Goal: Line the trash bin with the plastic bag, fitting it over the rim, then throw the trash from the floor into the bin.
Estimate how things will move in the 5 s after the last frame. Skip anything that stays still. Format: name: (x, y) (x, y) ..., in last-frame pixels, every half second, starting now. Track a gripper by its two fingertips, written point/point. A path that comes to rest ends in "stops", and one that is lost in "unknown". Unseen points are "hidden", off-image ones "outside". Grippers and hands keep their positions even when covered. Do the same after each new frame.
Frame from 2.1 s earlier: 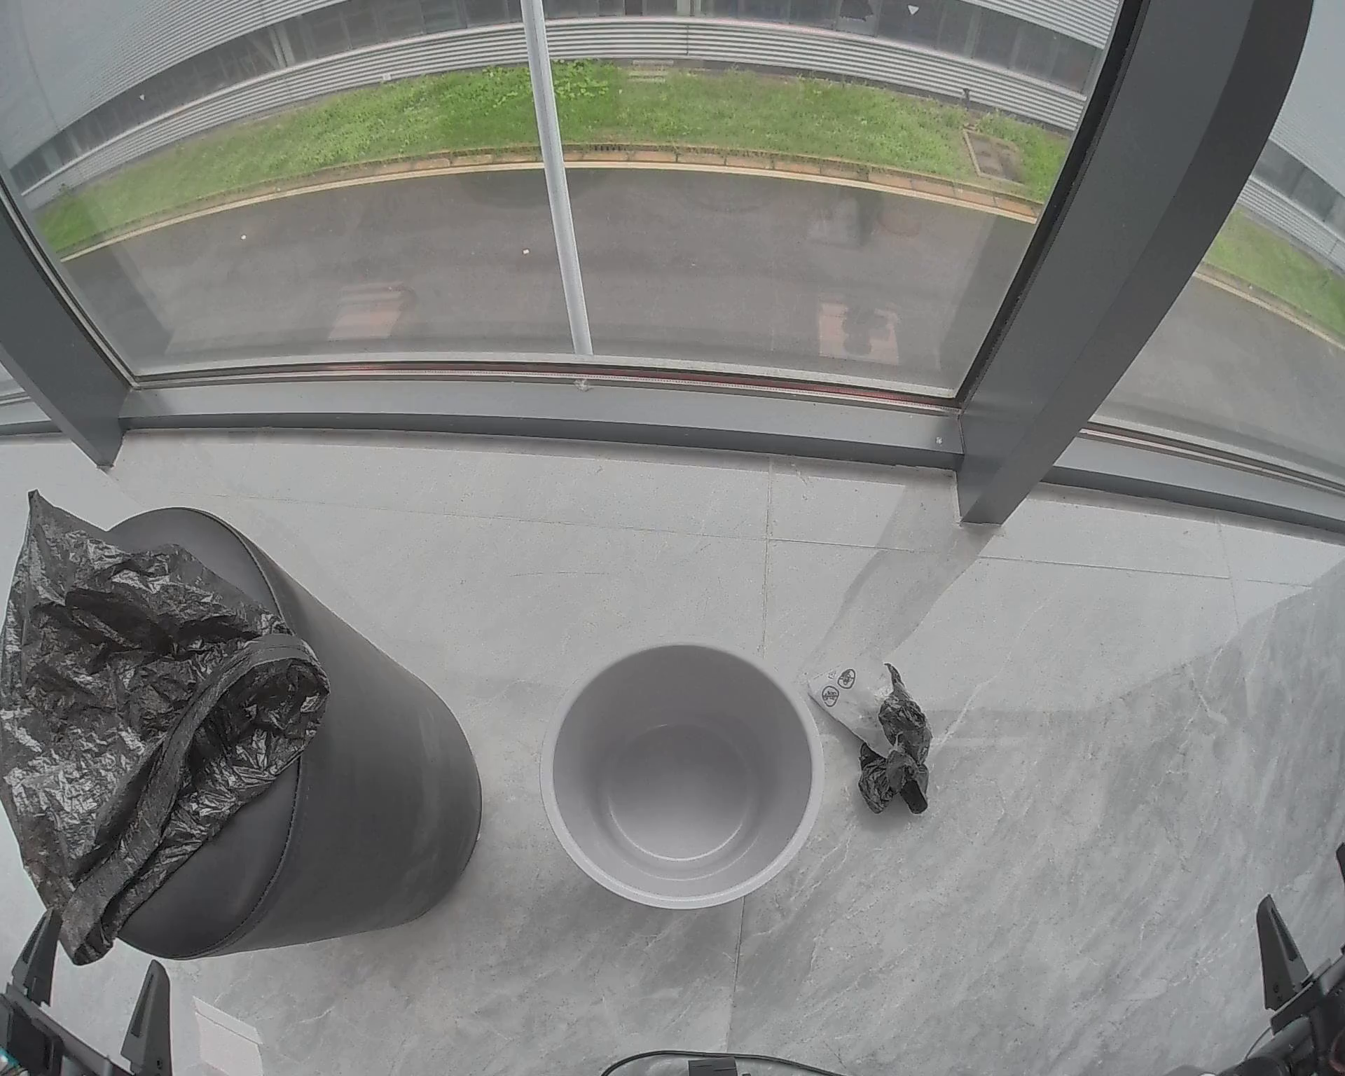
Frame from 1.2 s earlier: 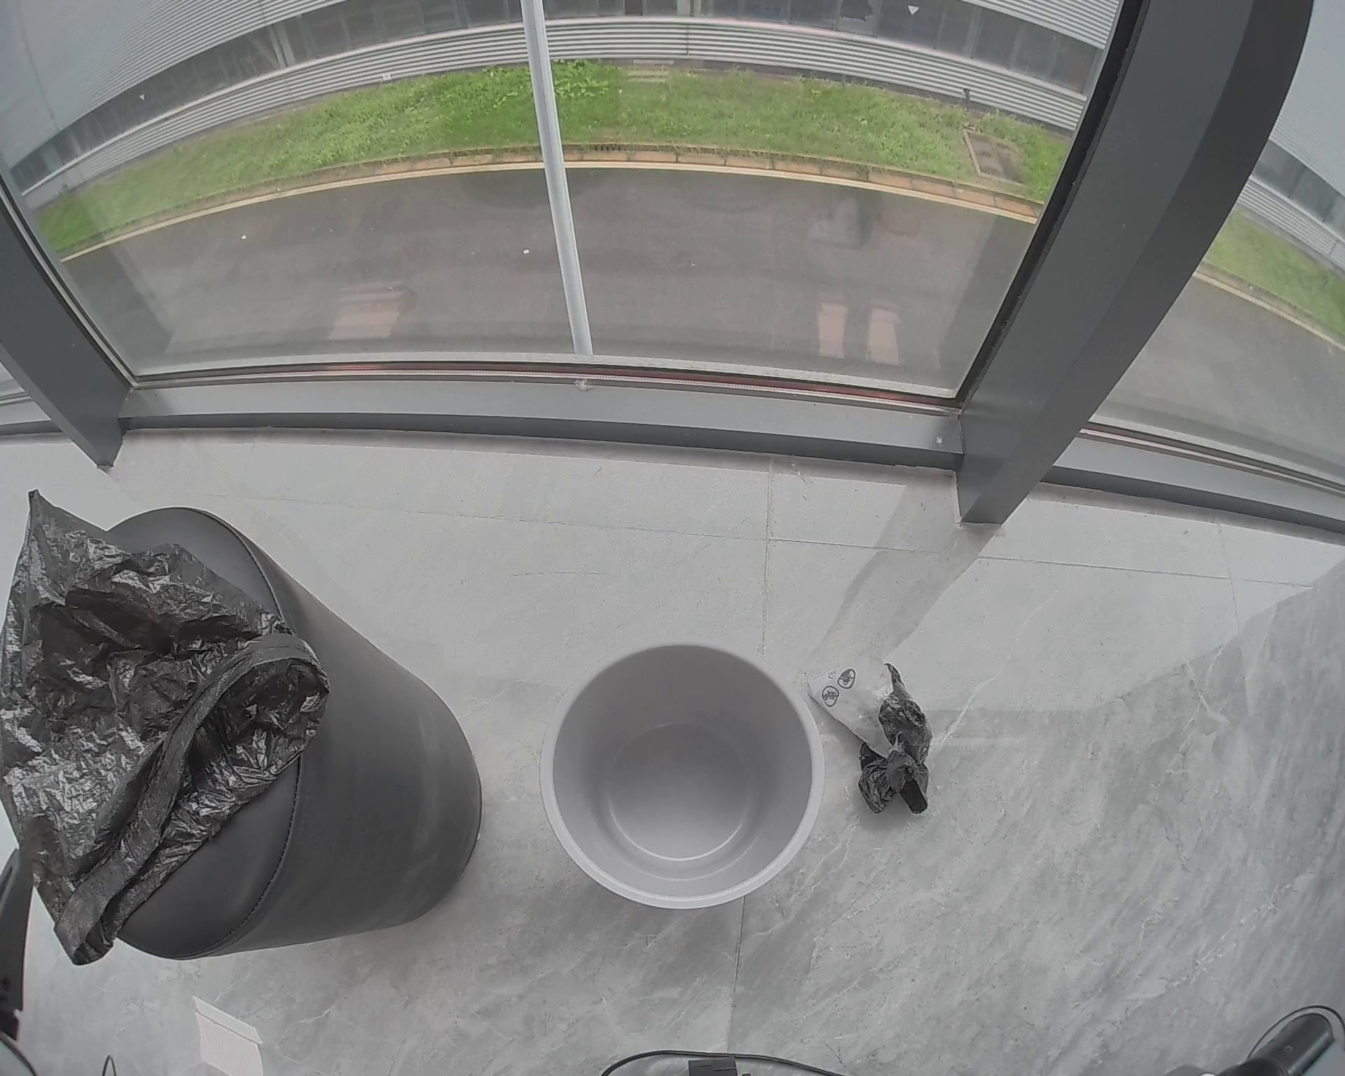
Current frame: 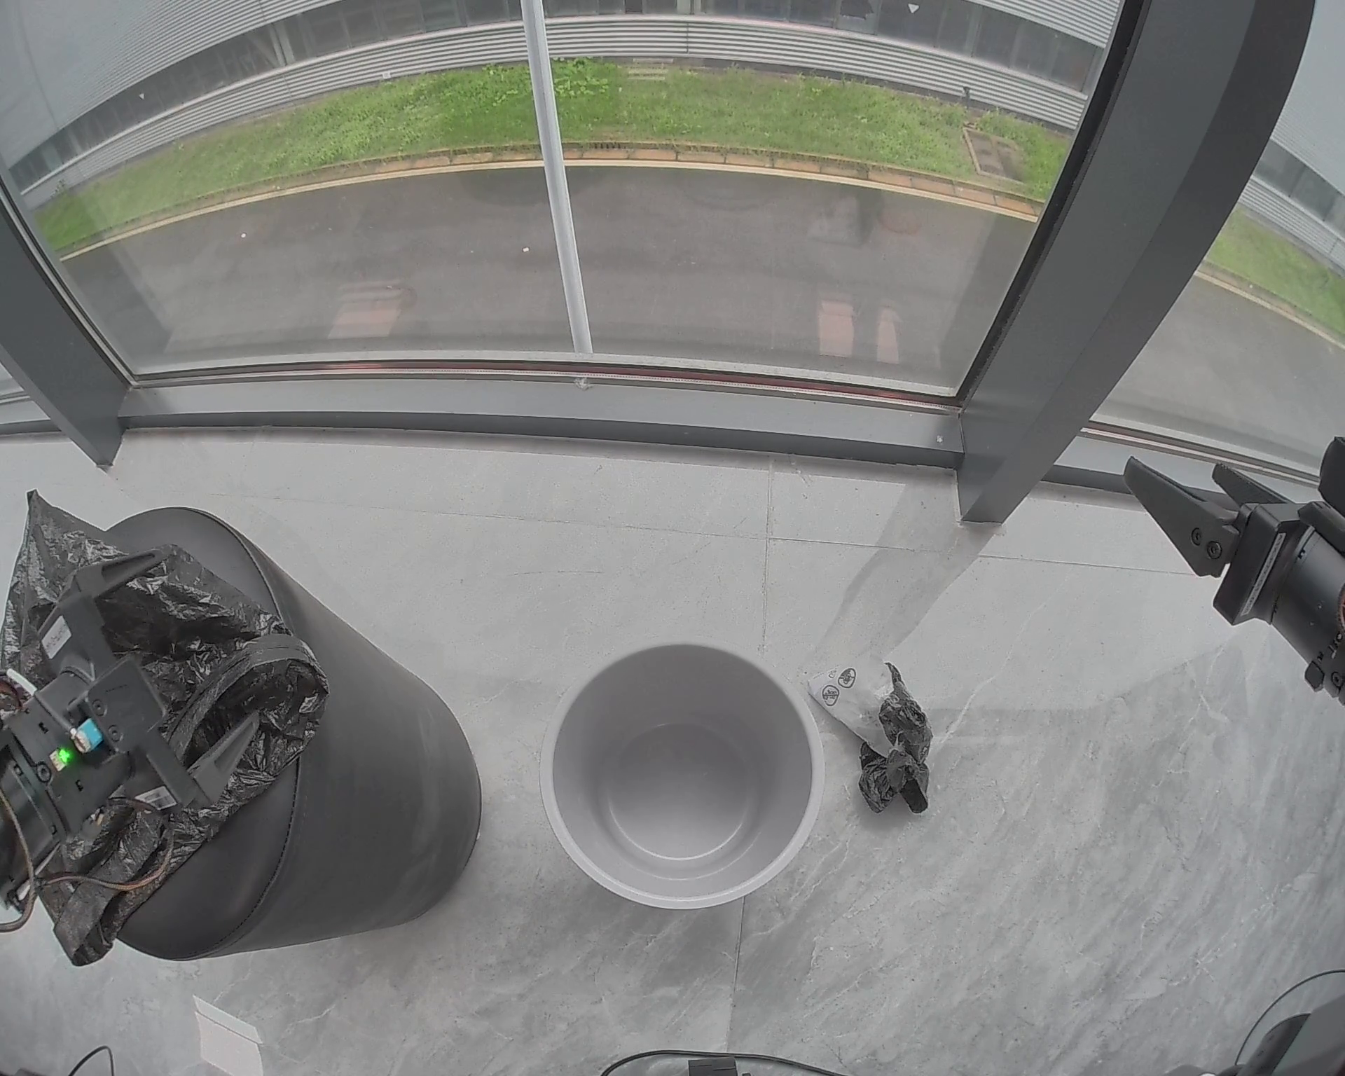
black plastic bag: (143, 710) (144, 711) (147, 712) (151, 710) (193, 626) (231, 542) (399, 452) (500, 431) (530, 431) (511, 422) (508, 453)
robot's left gripper: (174, 569)/(258, 718) (222, 554)/(298, 691) (221, 563)/(290, 685) (263, 580)/(266, 584) (279, 361)/(283, 361) (313, 226)/(314, 220) (398, 142)/(400, 136) (568, 192)/(571, 186) (591, 170)/(594, 163) (576, 151)/(578, 144) (568, 157)/(571, 150)
robot's right gripper: (1137, 467)/(1219, 473) (1132, 475)/(1215, 480) (1132, 477)/(1215, 482) (1138, 472)/(1220, 478) (1137, 476)/(1219, 481) (1017, 501)/(1115, 487) (704, 616)/(854, 566) (527, 762)/(684, 688) (548, 694)/(691, 648) (537, 669)/(676, 628) (593, 683)/(622, 673)

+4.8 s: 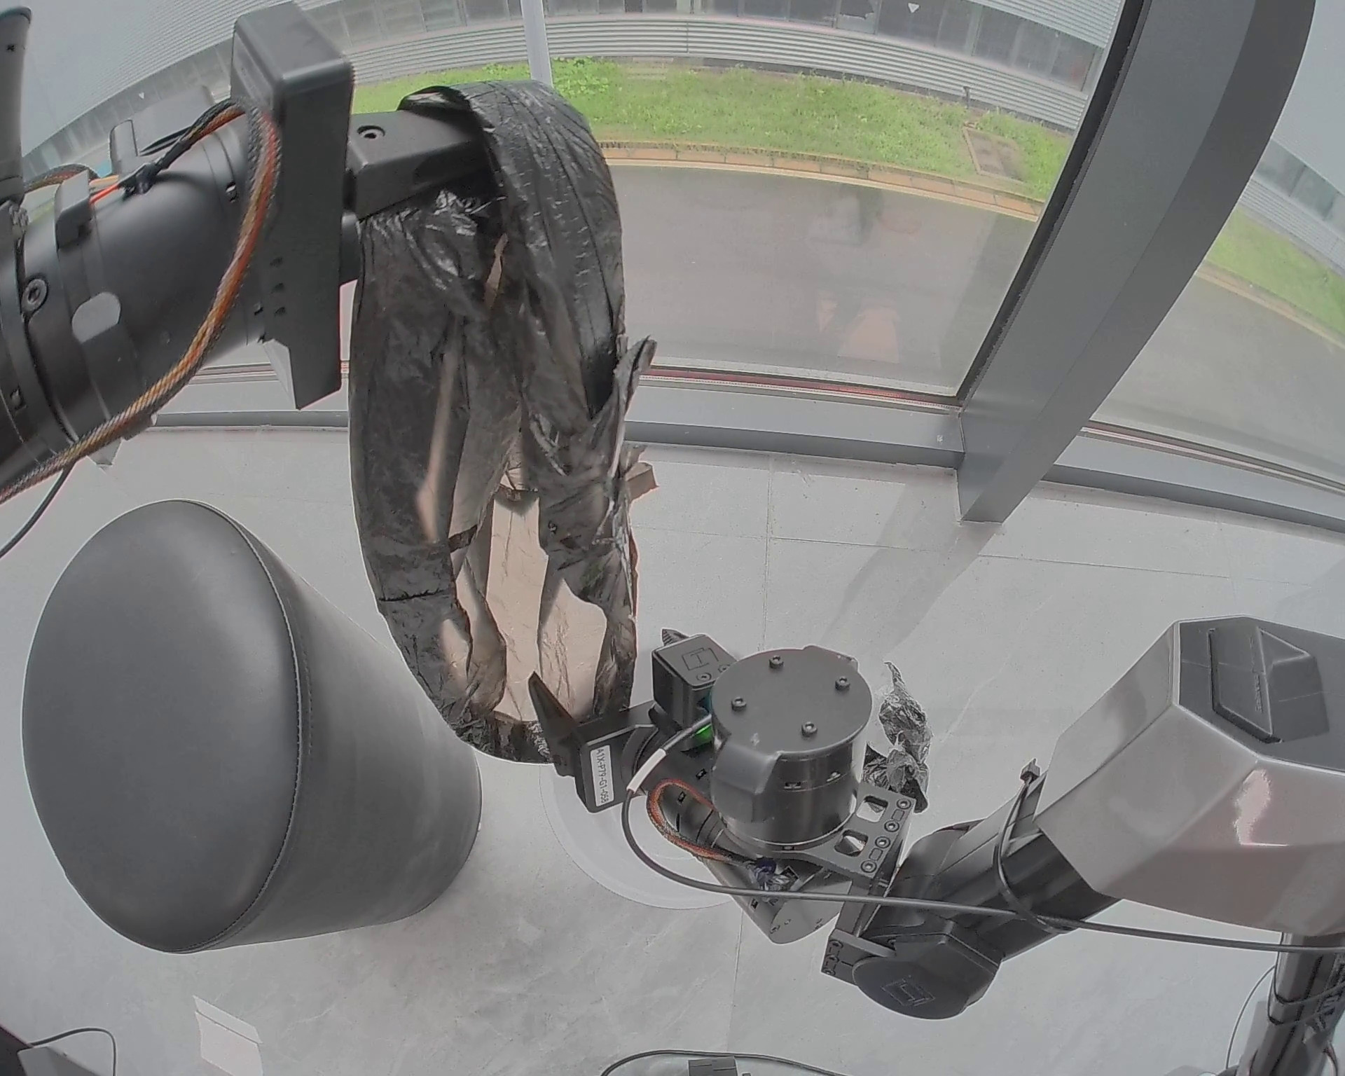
black plastic bag: (500, 416) (519, 508) (563, 642) (627, 778) (665, 820) (709, 862) (752, 904) (743, 862) (755, 852) (752, 866) (719, 862)
robot's left gripper: (571, 157)/(574, 150) (548, 189)/(550, 182) (515, 374)/(516, 369) (565, 705)/(564, 704) (595, 828)/(593, 829) (647, 882)/(645, 885) (707, 812)/(706, 812) (721, 794)/(721, 793) (764, 801)/(765, 799) (777, 832)/(777, 831) (749, 820)/(749, 819)
robot's right gripper: (540, 679)/(664, 640) (630, 726)/(635, 723) (707, 868)/(711, 864) (778, 890)/(782, 887) (745, 966)/(749, 962) (791, 1029)/(794, 1026) (868, 1020)/(870, 1016) (824, 972)/(826, 969) (823, 915)/(826, 914) (805, 914)/(807, 913) (767, 918)/(769, 916)

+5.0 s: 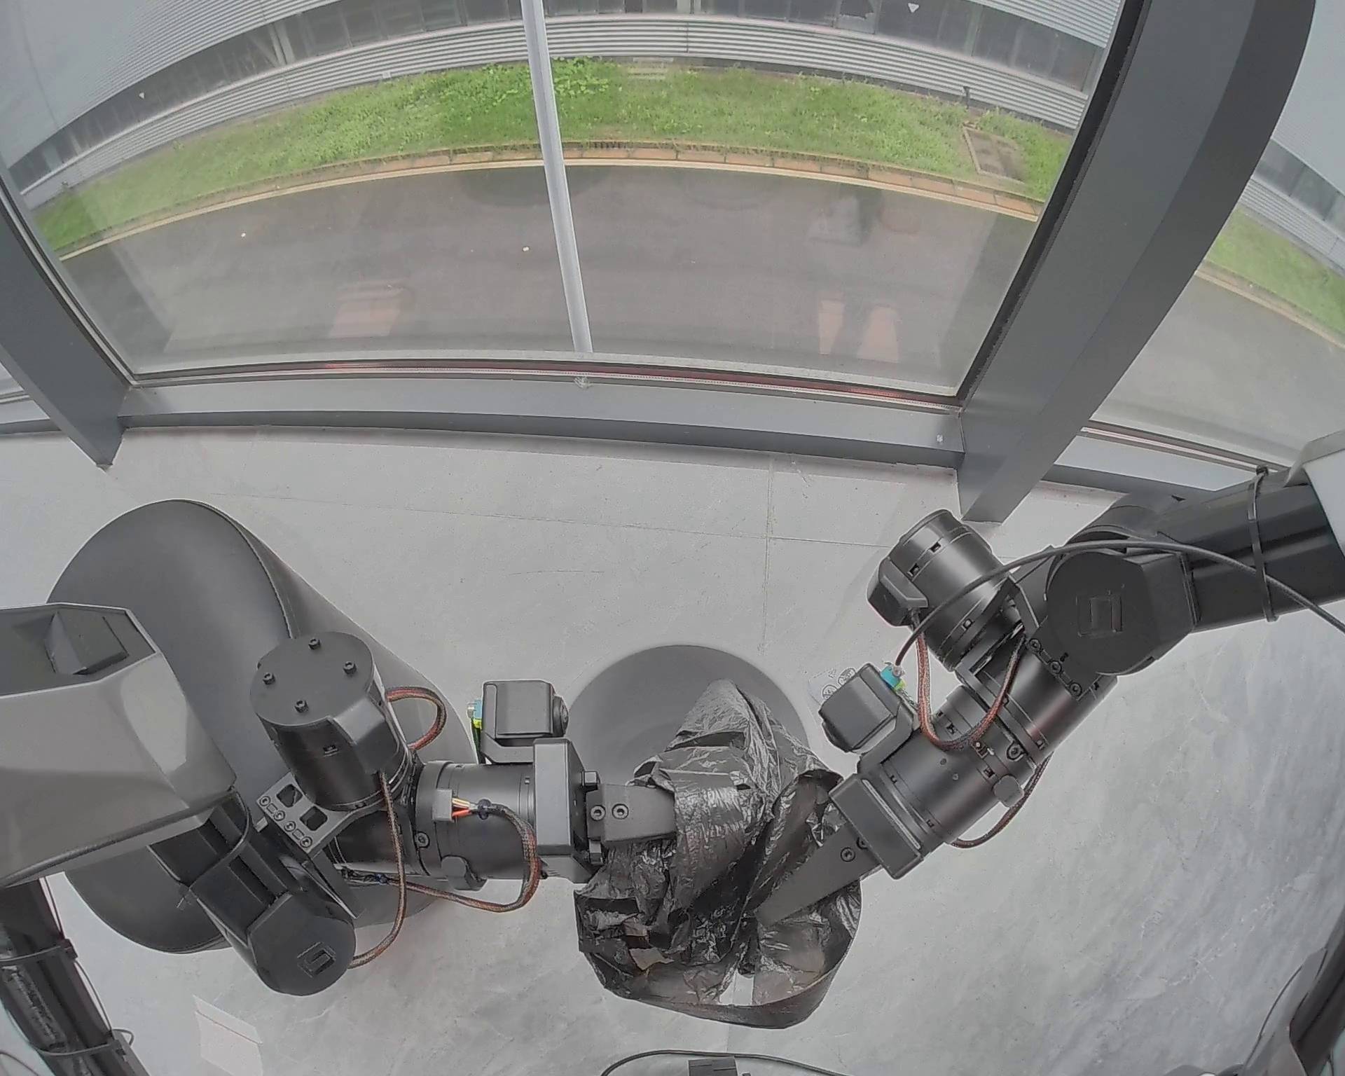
black plastic bag: (719, 862) (710, 828) (706, 810) (675, 759) (665, 747) (678, 761) (691, 775) (702, 808) (706, 819) (700, 820) (693, 820)
dark round leather stool: (248, 731) (248, 731) (245, 728) (232, 713) (219, 700) stops
robot's left gripper: (749, 820)/(749, 819) (731, 807)/(731, 806) (711, 765)/(712, 763) (617, 646)/(617, 644) (589, 648)/(589, 646) (636, 689)/(637, 688) (608, 689)/(611, 689) (587, 751)/(590, 751) (598, 768)/(602, 769) (579, 760)/(583, 760) (576, 751)/(579, 751)
robot's right gripper: (767, 918)/(769, 916) (763, 877)/(765, 876) (771, 844)/(773, 844) (738, 758)/(740, 758) (737, 738)/(740, 738) (758, 755)/(761, 755) (771, 746)/(774, 745) (797, 809)/(800, 807) (816, 846)/(819, 844) (812, 847)/(815, 845) (787, 847)/(855, 795)

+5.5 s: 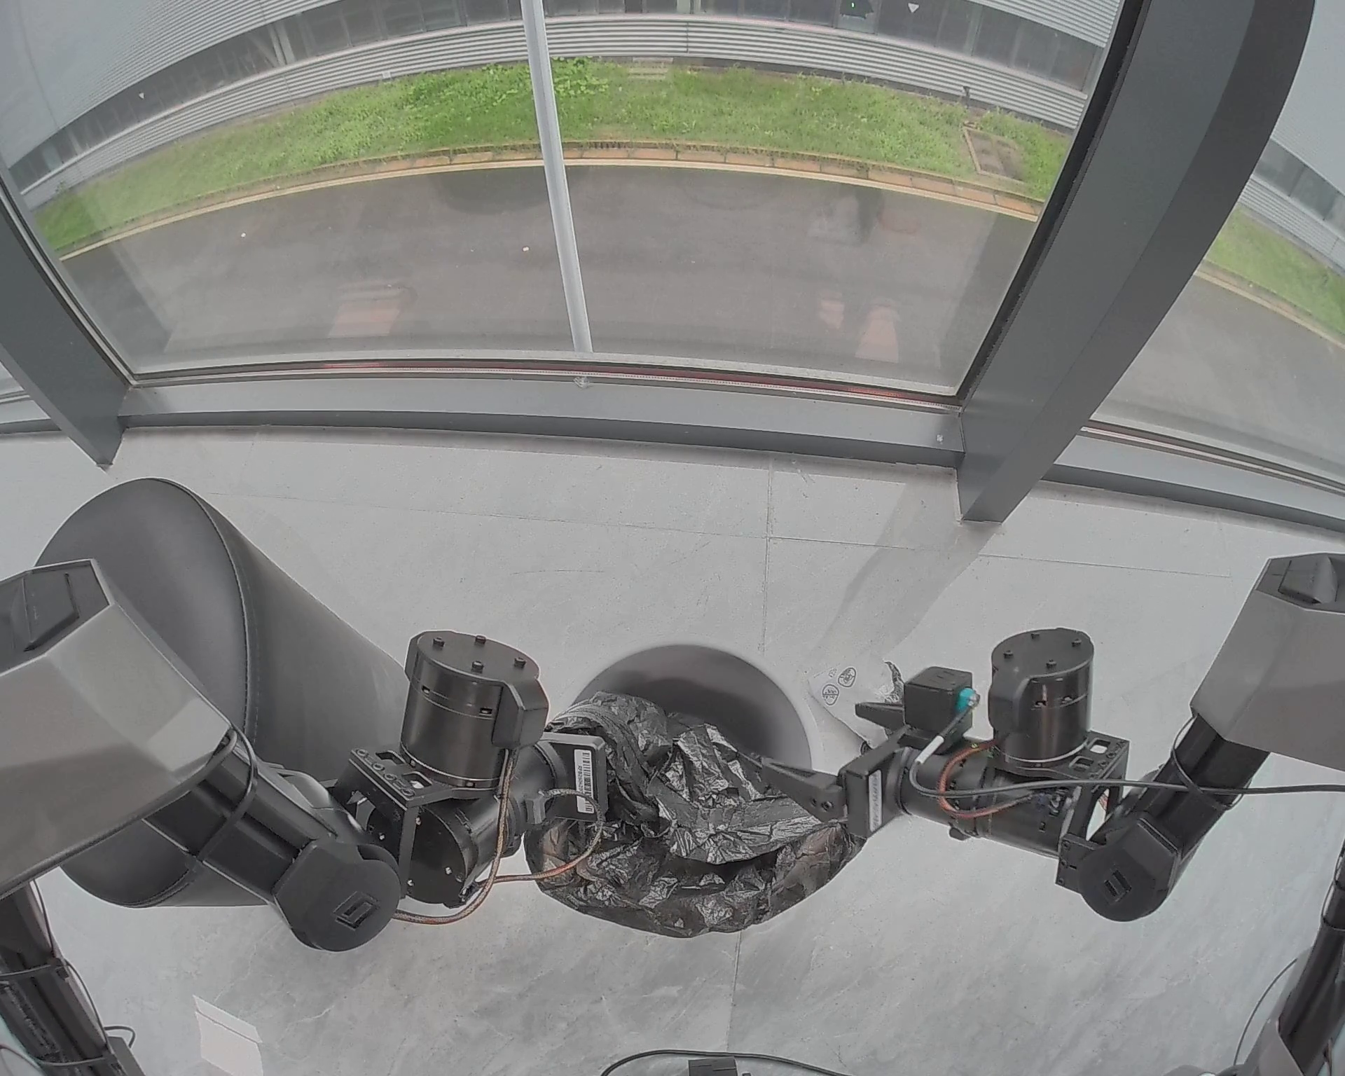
black plastic bag: (685, 820) (681, 817) (677, 814) (672, 811) (672, 811) (683, 791) (685, 768) (683, 763) stops
robot's left gripper: (569, 743)/(573, 743) (563, 735)/(567, 735) (563, 728)/(567, 728) (564, 720)/(567, 720) (563, 721)/(567, 721) (550, 708)/(554, 708) (577, 704)/(580, 704) (573, 681)/(576, 681) (564, 670)/(568, 670) (567, 661)/(570, 662) (525, 647)/(624, 663)
robot's right gripper: (770, 767)/(858, 713) (633, 832)/(730, 759) (647, 861)/(740, 791) (671, 865)/(762, 799) (728, 819)/(734, 814) (769, 729)/(773, 727) (778, 679)/(782, 677) (791, 648)/(796, 646) stops

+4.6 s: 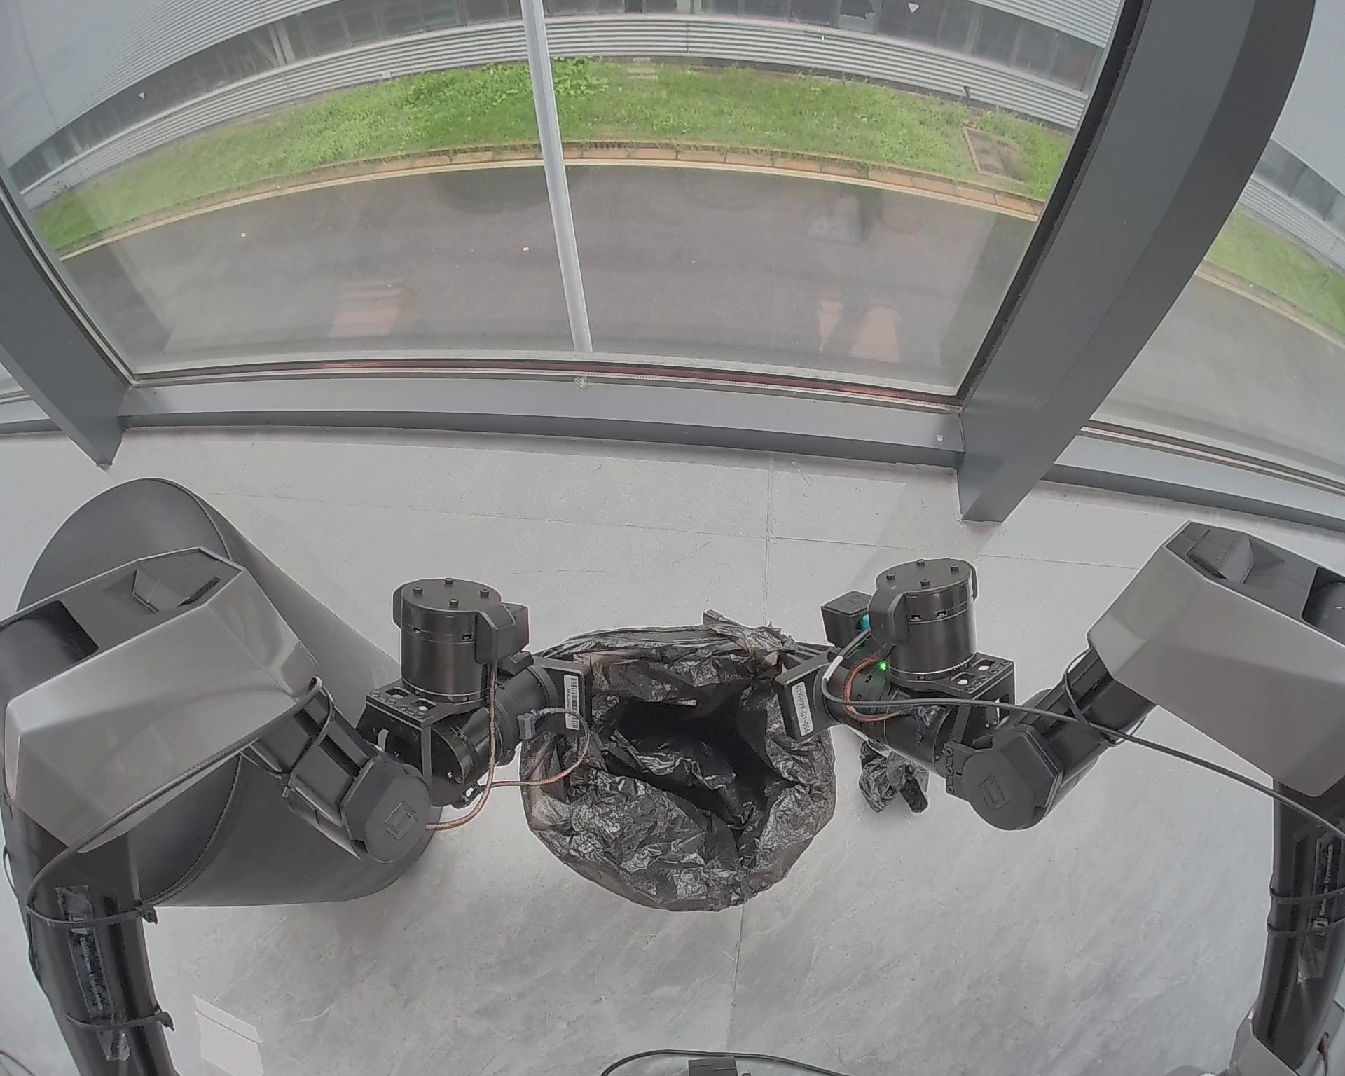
robot's left gripper: (567, 664)/(570, 664) (524, 643)/(627, 662) (485, 628)/(590, 651) (458, 631)/(561, 660) (439, 633)/(539, 660) (453, 654)/(550, 680) (460, 682)/(555, 708) (461, 687)/(555, 713) (460, 671)/(558, 695) (464, 651)/(567, 671) (545, 700)/(661, 727)
robot's right gripper: (787, 653)/(792, 651) (789, 651)/(793, 649) (801, 642)/(805, 640) (802, 639)/(806, 638) (802, 645)/(806, 643) (802, 646)/(806, 644) (802, 640)/(806, 638) (803, 641)/(807, 640) (761, 646)/(853, 613) (745, 644)/(843, 608) (659, 706)/(765, 661)

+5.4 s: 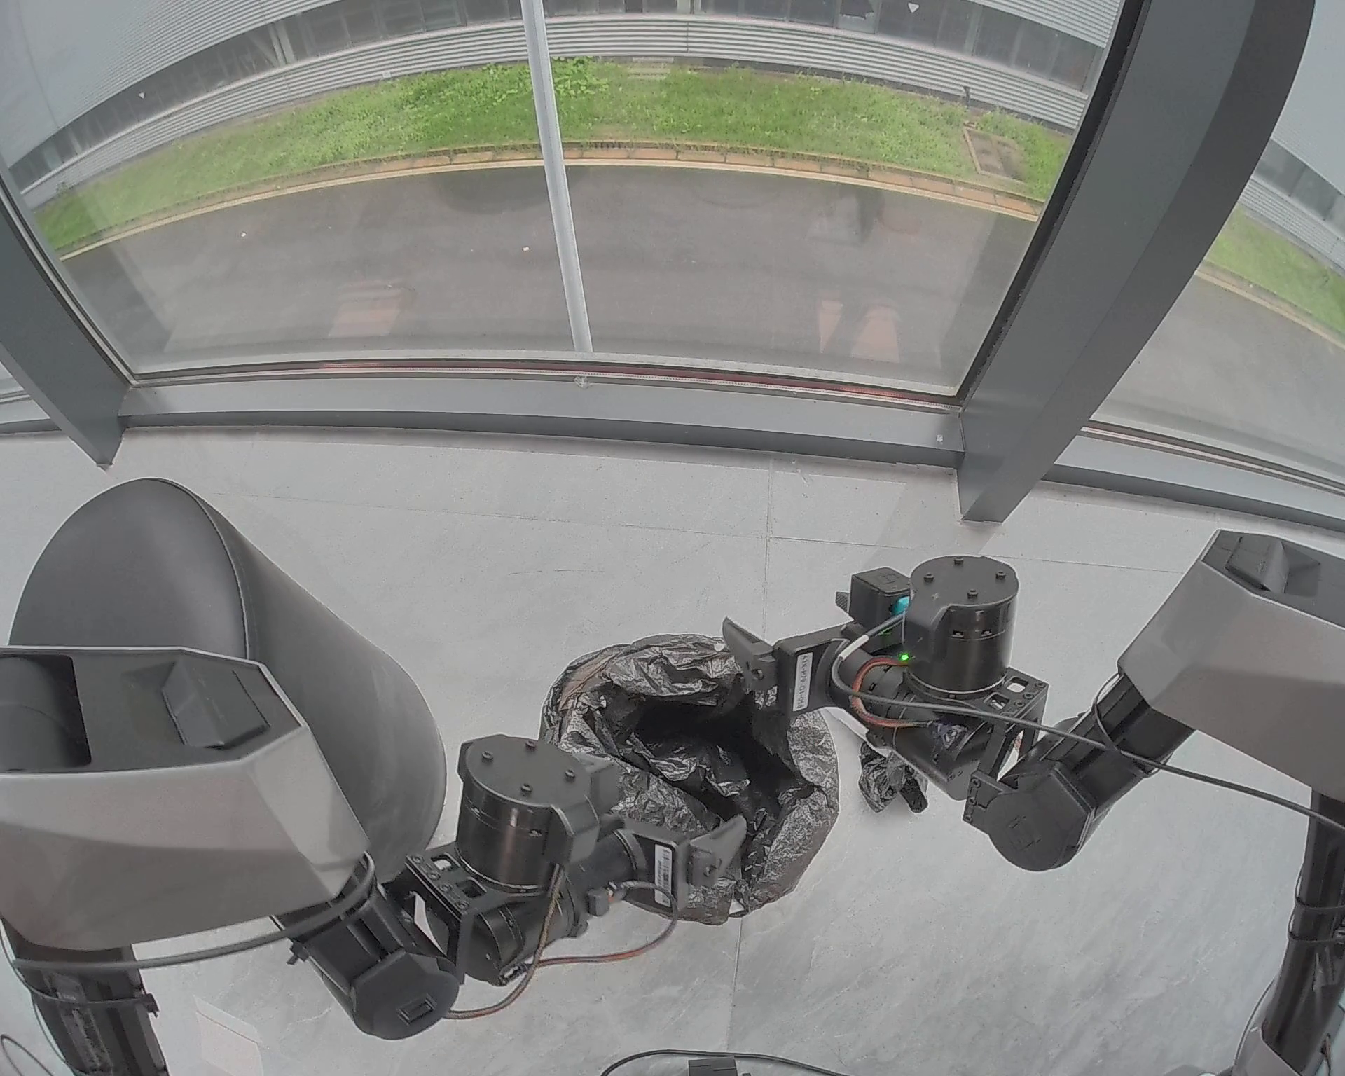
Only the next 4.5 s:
robot's left gripper: (623, 799)/(735, 830) (660, 811)/(767, 835) (631, 802)/(731, 827) (619, 755)/(731, 785) (600, 688)/(729, 720) (596, 690)/(724, 722) (594, 700)/(720, 732) (595, 711)/(719, 743) (597, 719)/(719, 751) (598, 725)/(719, 757)
robot's right gripper: (727, 627)/(833, 602) (771, 614)/(872, 595) (814, 634)/(908, 619) (835, 645)/(922, 631) (842, 613)/(921, 602) (827, 601)/(900, 584) (838, 656)/(903, 622) (840, 716)/(902, 681) (856, 756)/(896, 733) (892, 731)/(901, 728)

